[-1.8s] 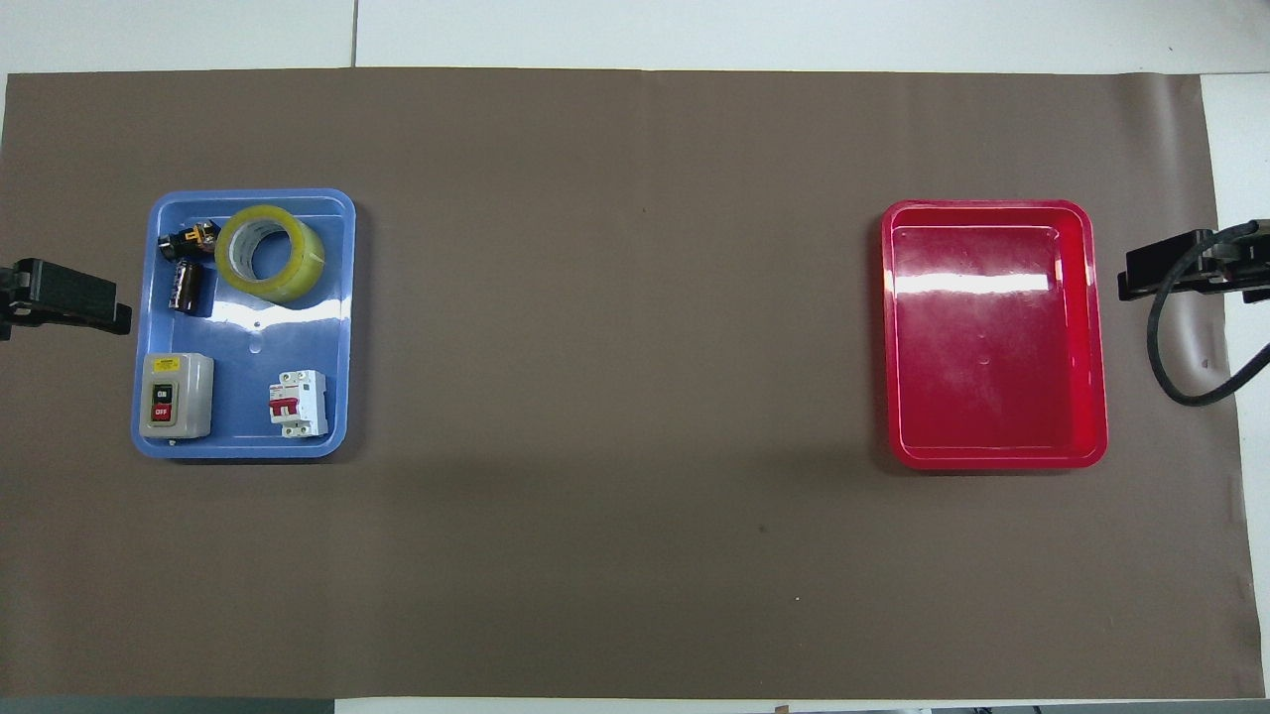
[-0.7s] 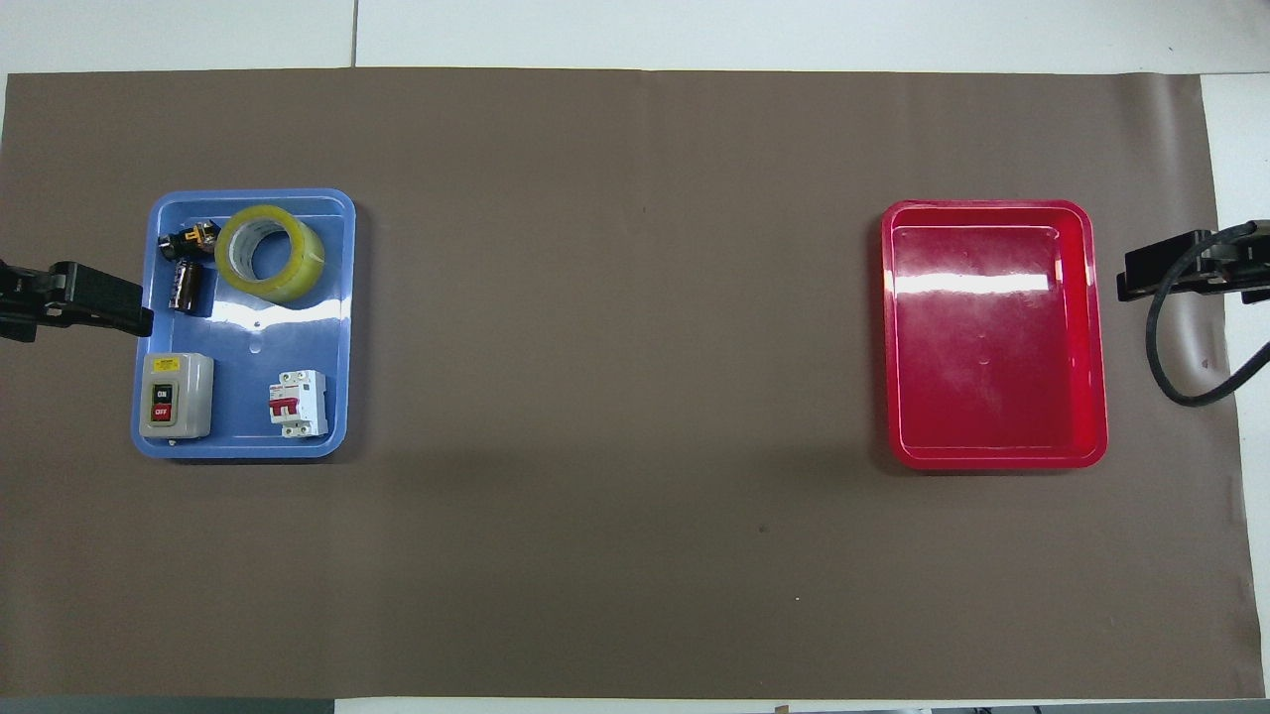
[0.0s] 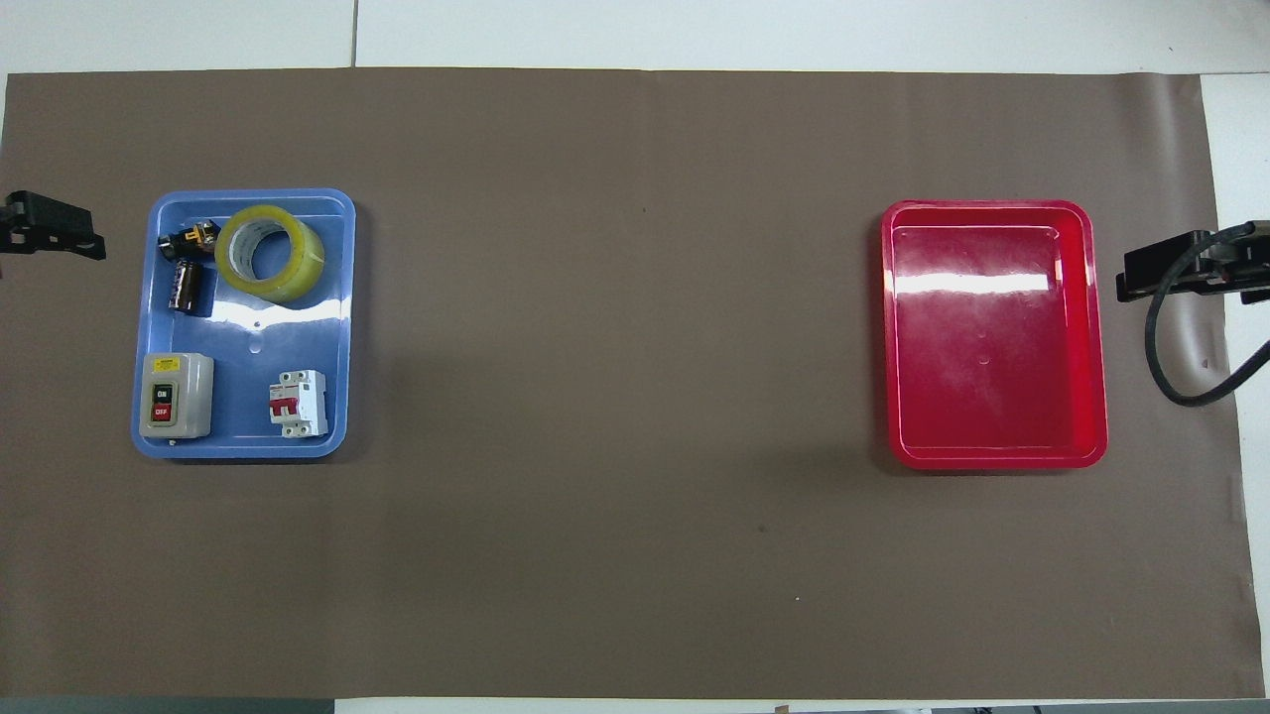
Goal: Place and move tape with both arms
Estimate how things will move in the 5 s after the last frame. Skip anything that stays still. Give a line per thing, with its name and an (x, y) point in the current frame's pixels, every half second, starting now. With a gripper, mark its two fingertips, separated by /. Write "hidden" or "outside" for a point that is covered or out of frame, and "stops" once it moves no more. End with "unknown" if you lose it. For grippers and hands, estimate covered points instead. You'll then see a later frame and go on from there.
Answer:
yellow tape roll: (270, 254) (270, 254) (270, 254) (270, 254) (275, 254) (283, 239) (368, 229) (517, 257) (590, 293) (609, 306) (614, 314)
robot's left gripper: (86, 246)/outside (201, 251)/(124, 276) (255, 275)/(208, 296) (251, 263)/(207, 283) (255, 258)/(221, 276) (246, 262)/(232, 269) (314, 228)/(297, 235) (491, 267)/(475, 273) (563, 302)/(548, 308) (580, 313)/(565, 318) (587, 321)/(572, 327)

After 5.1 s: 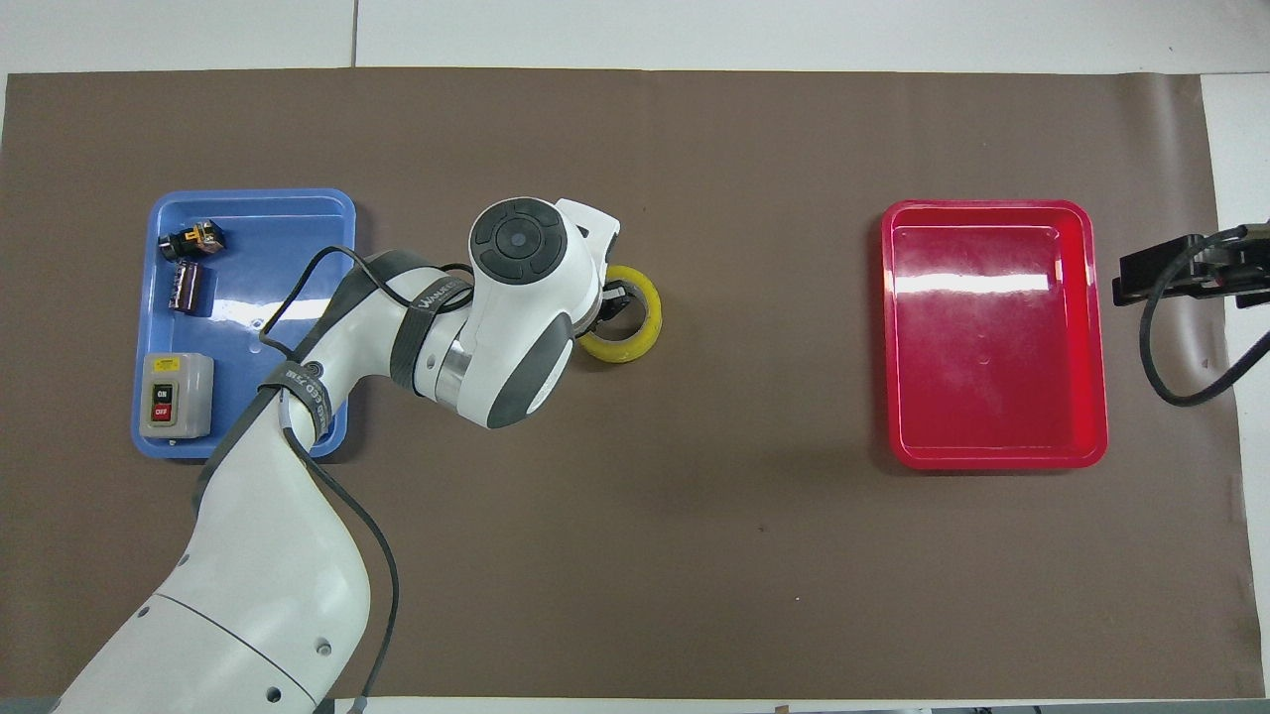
yellow tape roll: (615, 315) (615, 317) (615, 317) (615, 317) (615, 317) (615, 317) (615, 317) (615, 317) (624, 316) (676, 295) (870, 251)
robot's left gripper: (589, 320)/(572, 327) (583, 282)/(517, 315) (401, 236)/(324, 274) (181, 259)/(87, 282) (148, 319)/(41, 327) (146, 327)/(40, 333) (143, 330)/(36, 331) (165, 331)/(58, 329) (166, 326)/(58, 326) stops
robot's right gripper: (1242, 292)/(1124, 291) (1242, 292)/(1124, 291) (1240, 294)/(1122, 293) (1172, 280)/(1062, 280) (871, 246)/(780, 243) (738, 265)/(659, 266) (700, 284)/(629, 289) (700, 308)/(633, 322) (684, 311)/(653, 319) (700, 286)/(684, 289) (956, 232)/(937, 236)

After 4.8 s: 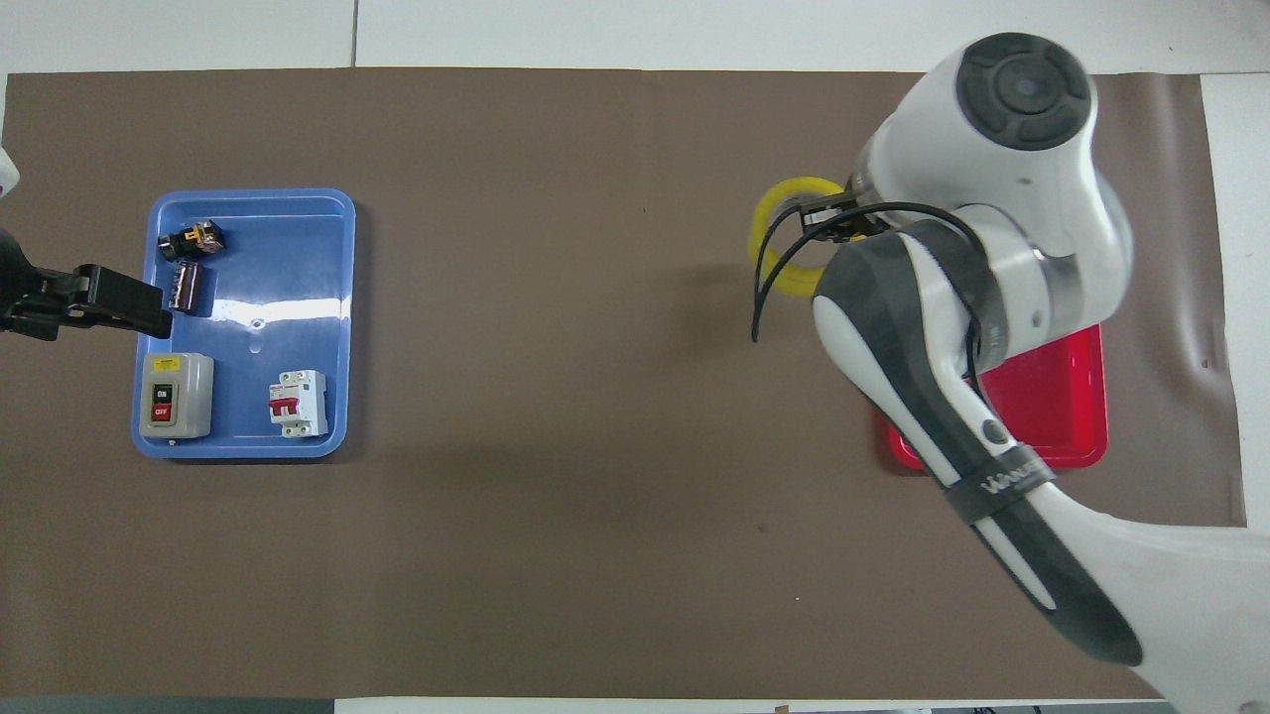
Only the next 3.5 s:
yellow tape roll: (810, 236) (992, 282) (1004, 325) (994, 333) stops
robot's right gripper: (864, 230)/(846, 234) (1041, 267)/(1024, 271) (1053, 311)/(1037, 315) (1039, 320)/(1023, 325) (1065, 305)/(1016, 317) (1218, 270)/(1117, 263) (1249, 325)/(1123, 306) (1242, 333)/(1117, 321)

